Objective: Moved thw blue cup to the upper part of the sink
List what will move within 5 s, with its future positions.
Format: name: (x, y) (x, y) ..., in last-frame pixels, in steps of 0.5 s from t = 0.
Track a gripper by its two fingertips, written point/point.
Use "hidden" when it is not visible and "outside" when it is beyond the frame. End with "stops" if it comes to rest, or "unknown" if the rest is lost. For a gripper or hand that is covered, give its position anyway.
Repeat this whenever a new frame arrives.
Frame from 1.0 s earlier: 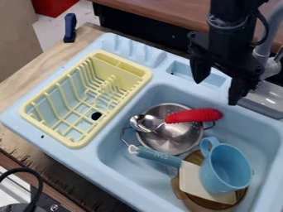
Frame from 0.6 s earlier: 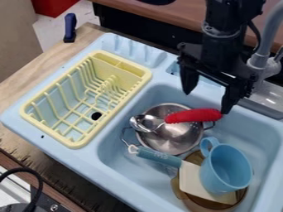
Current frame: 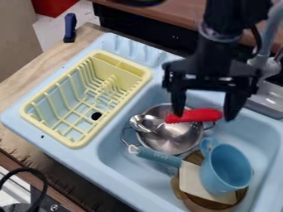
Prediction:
blue cup: (226, 167) (226, 167) (226, 167) (226, 167) (223, 162) (220, 148) (216, 112) (212, 81) (211, 69) (209, 70) (208, 73)
black robot gripper: (179, 116)/(229, 120) (183, 145)/(235, 149) (187, 159)/(237, 163) (187, 163)/(227, 167) (194, 162)/(216, 163) (195, 150)/(212, 147) (187, 114)/(204, 109) (187, 87)/(201, 80) (191, 75)/(203, 68) (188, 75)/(201, 69) (188, 78)/(200, 72)

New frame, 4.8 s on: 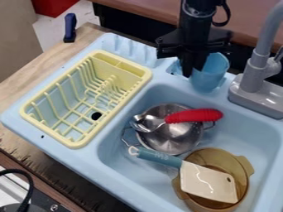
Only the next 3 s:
black robot gripper: (187, 77)/(199, 71) (187, 80)/(202, 73) (178, 81)/(208, 76) (173, 78)/(212, 73) (166, 75)/(208, 69) (158, 78)/(203, 77) (149, 86)/(197, 92)

